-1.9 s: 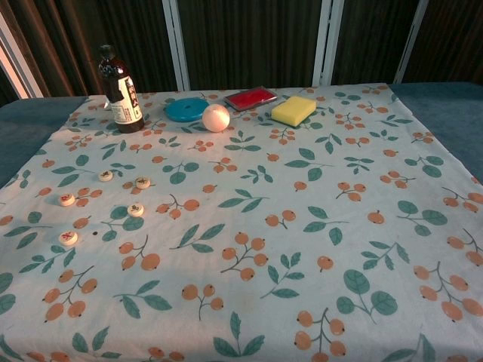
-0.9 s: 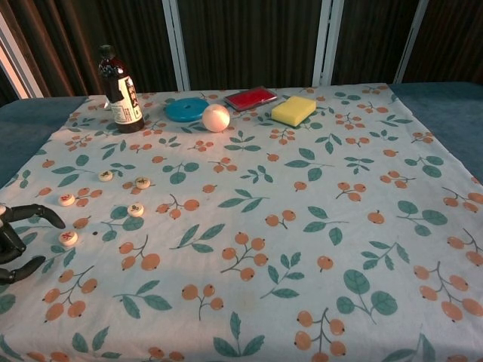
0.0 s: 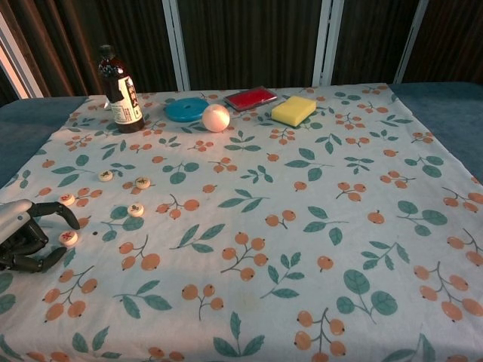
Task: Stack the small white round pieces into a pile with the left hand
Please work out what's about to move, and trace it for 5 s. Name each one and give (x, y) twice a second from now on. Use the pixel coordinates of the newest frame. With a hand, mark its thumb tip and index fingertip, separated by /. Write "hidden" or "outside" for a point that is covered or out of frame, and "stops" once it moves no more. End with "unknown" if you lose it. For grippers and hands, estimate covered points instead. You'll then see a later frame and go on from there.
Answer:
round chess piece with red character: (68, 238) (68, 238) (59, 199) (58, 188) (62, 192) (64, 194) (67, 195) (67, 195) hidden hidden hidden
left robot hand: (66, 248)/(78, 228) (69, 247)/(76, 231) (61, 206)/(67, 193) (60, 195)/(65, 182) (63, 198)/(69, 186) (67, 200)/(72, 188) (69, 199)/(76, 185) (87, 202)/(96, 186) (129, 217)/(138, 199) (134, 216)/(141, 201) (134, 215)/(140, 201)

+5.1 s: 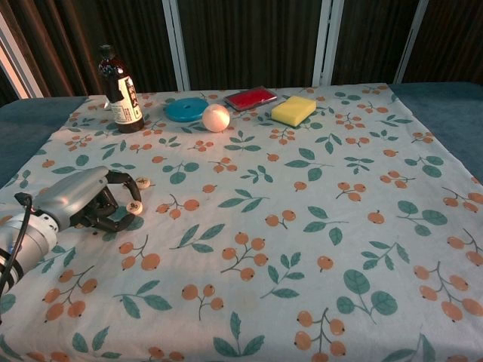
round chess piece with black character: (134, 207) (77, 167) (73, 186) (68, 185) (67, 189) (66, 189) (66, 189) hidden hidden hidden hidden
left robot hand: (134, 215)/(140, 201) (77, 174)/(82, 161) (72, 192)/(78, 179) (67, 192)/(72, 179) (66, 196)/(72, 183) (70, 192)/(78, 178) (101, 177)/(108, 158) (140, 187)/(144, 170) (139, 189)/(141, 176) (145, 189)/(149, 179) (144, 190)/(147, 180)

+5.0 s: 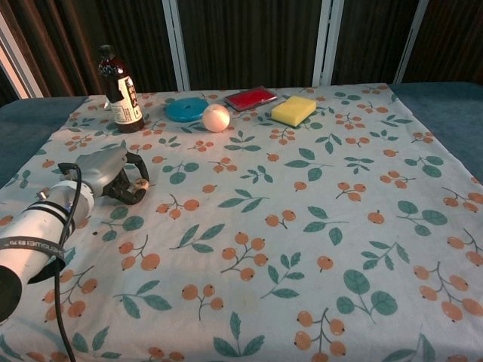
round chess piece with black character: (141, 184) (135, 183) (104, 161) (81, 167) (69, 178) (66, 181) (65, 183) (66, 184) (66, 184) hidden hidden
left robot hand: (144, 190)/(147, 180) (139, 189)/(141, 179) (108, 167)/(111, 156) (83, 173)/(88, 162) (72, 183)/(76, 173) (68, 186)/(73, 176) (67, 187)/(73, 175) (77, 179)/(85, 160) (115, 173)/(119, 154) (106, 180)/(109, 166) (103, 182)/(106, 168)

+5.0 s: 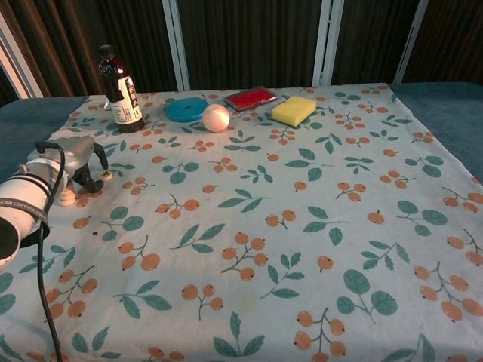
round chess piece with black character: (106, 176) (106, 176) (106, 175) (107, 168) (94, 156) (71, 169) (68, 177) (60, 178) stops
left robot hand: (103, 182)/(106, 168) (104, 183)/(107, 170) (105, 181)/(106, 170) (106, 173)/(107, 162) (92, 162)/(95, 150) (68, 176)/(73, 163) (65, 183)/(70, 170) (57, 184)/(62, 171) (57, 186)/(62, 173) (57, 182)/(65, 168) (26, 172)/(47, 127)

